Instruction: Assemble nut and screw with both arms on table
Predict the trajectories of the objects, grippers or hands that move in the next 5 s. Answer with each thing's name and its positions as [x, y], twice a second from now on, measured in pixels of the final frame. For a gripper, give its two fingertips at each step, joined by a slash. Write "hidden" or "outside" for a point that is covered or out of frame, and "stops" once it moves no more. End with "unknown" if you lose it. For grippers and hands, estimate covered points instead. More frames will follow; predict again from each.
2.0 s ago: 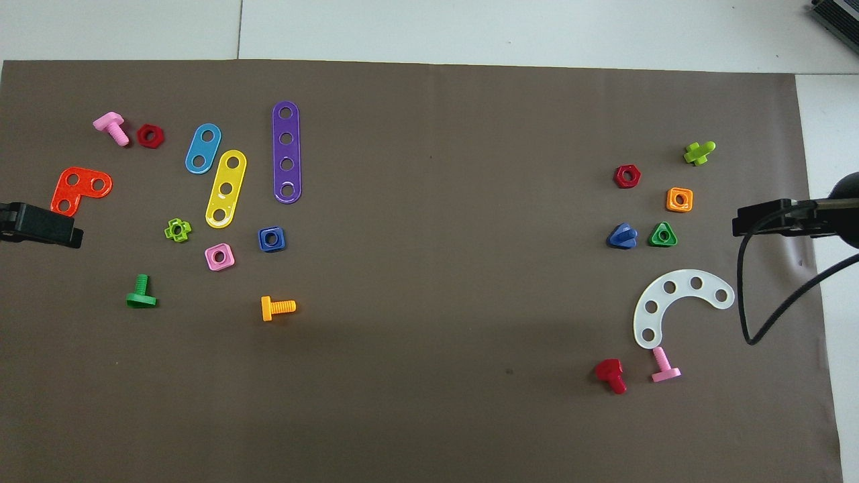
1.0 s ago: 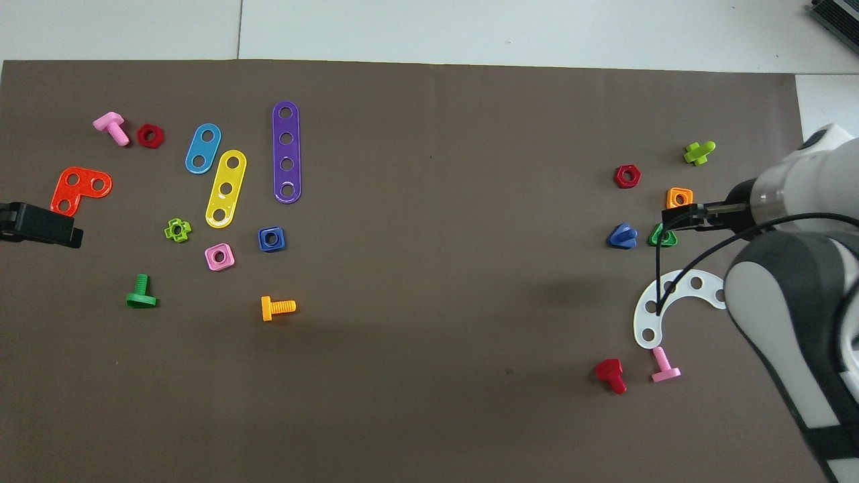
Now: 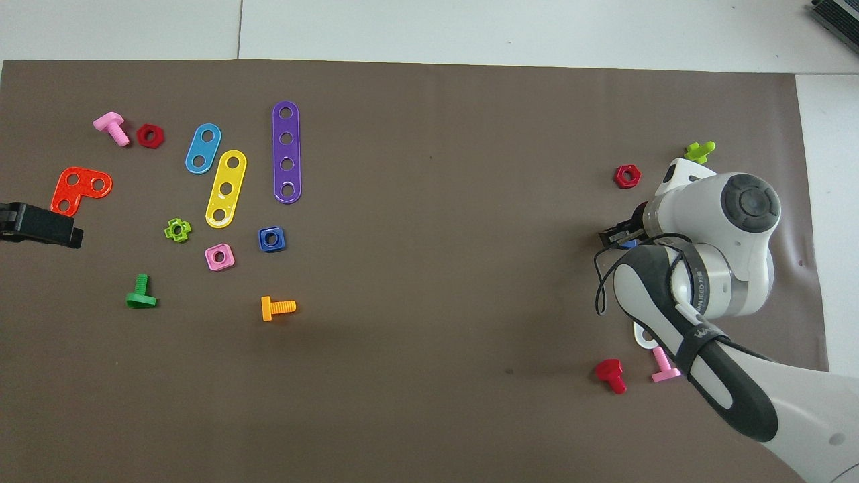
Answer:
right gripper: [603, 232]/[608, 246] [605, 232]/[611, 246] [612, 231]/[617, 246] [612, 231]/[617, 246] [613, 228]/[619, 243] [613, 228]/[619, 243] [620, 216]/[626, 229] [621, 220]/[627, 233] [612, 244]/[618, 257] [616, 248]/[622, 263] [622, 247]/[627, 261]

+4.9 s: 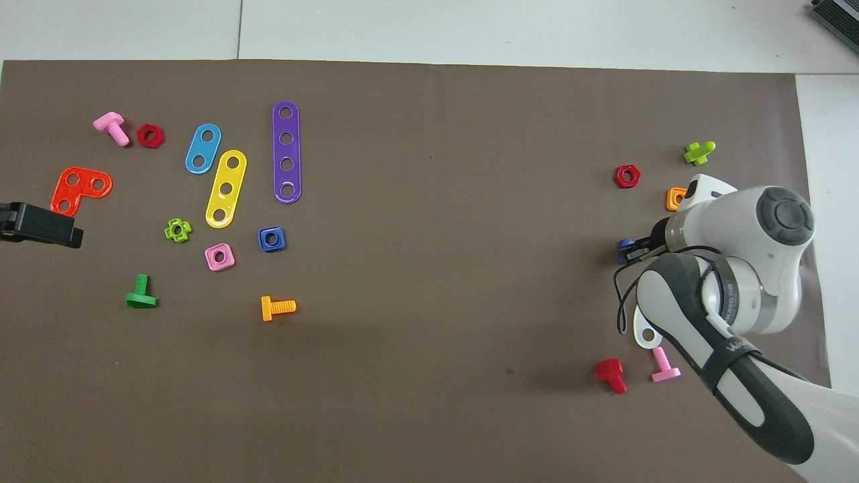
blue triangular-head screw: [628, 252] [628, 251] [619, 229] [520, 205] [404, 221] hidden [408, 236] stops
right gripper: [621, 247]/[627, 262] [623, 247]/[628, 260] [612, 223]/[617, 236] [501, 187]/[503, 202] [373, 204]/[374, 218] [371, 214]/[371, 229] [467, 146]/[466, 163] [640, 137]/[640, 158] [727, 202]/[727, 220] [718, 226]/[718, 244] [742, 229]/[742, 247]

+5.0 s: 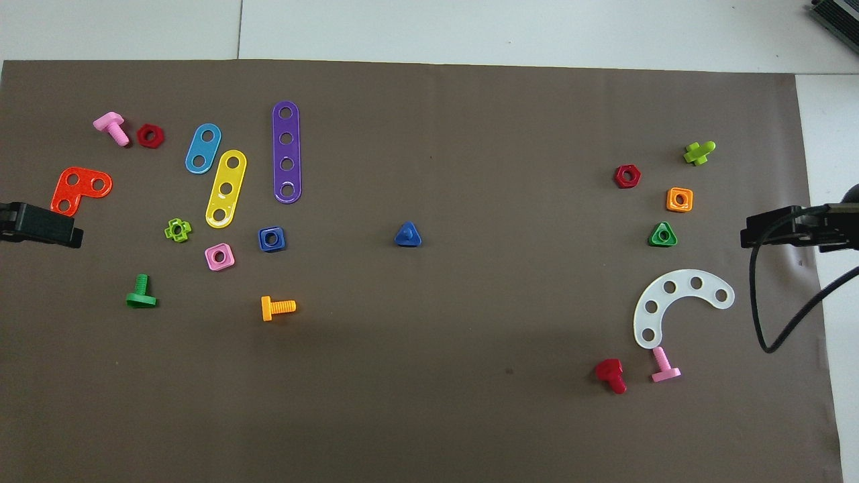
left gripper: [82, 231]/[79, 247] [82, 231]/[79, 247] [83, 231]/[80, 247] [107, 224]/[105, 240] [184, 219]/[181, 237] [253, 218]/[251, 236] [280, 216]/[279, 234] [288, 213]/[286, 230] [289, 209]/[288, 227] [285, 207]/[284, 224] [282, 205]/[281, 223]

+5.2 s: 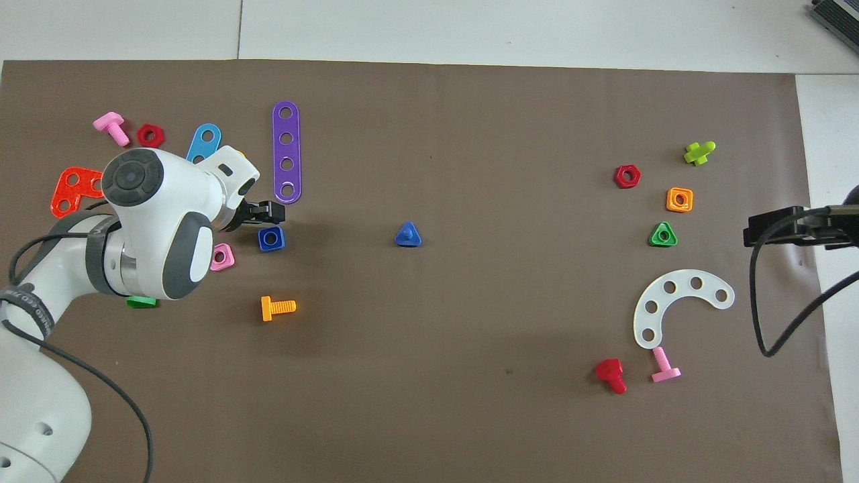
blue square nut: [271, 239] [271, 239] [271, 239] [270, 239] [267, 240] [266, 222] [303, 181] [369, 193] [402, 214] [405, 225] [408, 234]
left gripper: [282, 205]/[281, 223] [286, 208]/[284, 225] [290, 212]/[289, 229] [291, 216]/[290, 233] [285, 218]/[283, 235] [282, 200]/[279, 218] [321, 156]/[319, 174] [394, 170]/[392, 186] [431, 192]/[428, 208] [435, 203]/[431, 219] [439, 211]/[435, 227]

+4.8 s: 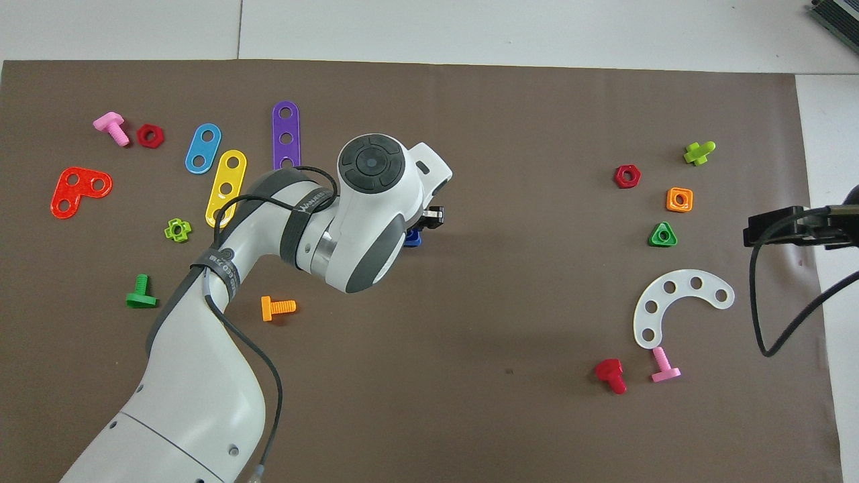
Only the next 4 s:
left gripper: [439, 211]/[435, 227] [439, 212]/[435, 228] [435, 208]/[433, 226] [389, 201]/[387, 221] [275, 202]/[272, 222] [164, 215]/[160, 233] [102, 219]/[99, 235] [86, 222]/[83, 239] [82, 229]/[79, 246]

